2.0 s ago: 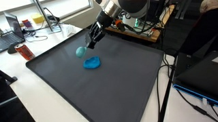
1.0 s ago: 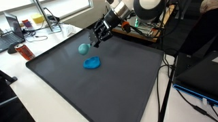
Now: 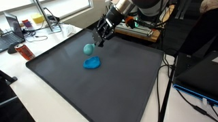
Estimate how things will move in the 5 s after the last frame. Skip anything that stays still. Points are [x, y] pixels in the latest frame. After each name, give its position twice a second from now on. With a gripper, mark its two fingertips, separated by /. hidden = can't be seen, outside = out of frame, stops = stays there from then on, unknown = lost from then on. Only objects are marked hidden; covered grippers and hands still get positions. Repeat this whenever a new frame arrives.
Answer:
teal measuring scoop: [90, 48] [92, 49] [94, 49] [98, 49] [98, 51] [98, 51] [93, 47] [88, 45] [88, 47] [89, 51] [87, 51]
gripper: [96, 37]/[99, 42] [98, 37]/[101, 42] [100, 37]/[103, 42] [104, 38]/[108, 43] [104, 40]/[107, 46] [105, 40]/[108, 46] [99, 34]/[102, 40] [91, 31]/[93, 36] [90, 35]/[93, 39] [88, 38]/[91, 42] [86, 39]/[89, 42]

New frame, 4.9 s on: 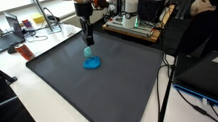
teal measuring scoop: [88, 51] [83, 52] [82, 54] [80, 55] [79, 56] [80, 57] [81, 58] [81, 58] [81, 58] [80, 57] [80, 58]
gripper: [87, 38]/[89, 42] [82, 39]/[84, 42] [81, 42]/[82, 44] [78, 42]/[79, 44] [78, 44]/[78, 45] [78, 44]/[79, 46] [80, 46]/[79, 48] [81, 47]/[80, 49] [80, 47]/[79, 48] [79, 46]/[78, 46] [79, 46]/[77, 47]

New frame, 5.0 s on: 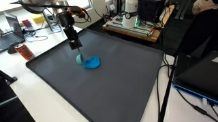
teal measuring scoop: [80, 58] [77, 59] [77, 60] [78, 62] [77, 62] [73, 59] [69, 52] [82, 46] [98, 37] [109, 32] [113, 31]
gripper: [79, 46]/[77, 47] [77, 48]/[74, 48] [77, 49]/[74, 50] [78, 51]/[75, 51] [77, 51]/[73, 52] [73, 48]/[70, 48] [69, 40]/[65, 40] [81, 34]/[80, 35] [96, 24]/[97, 26] [110, 19]/[112, 21] [111, 19]/[114, 21]

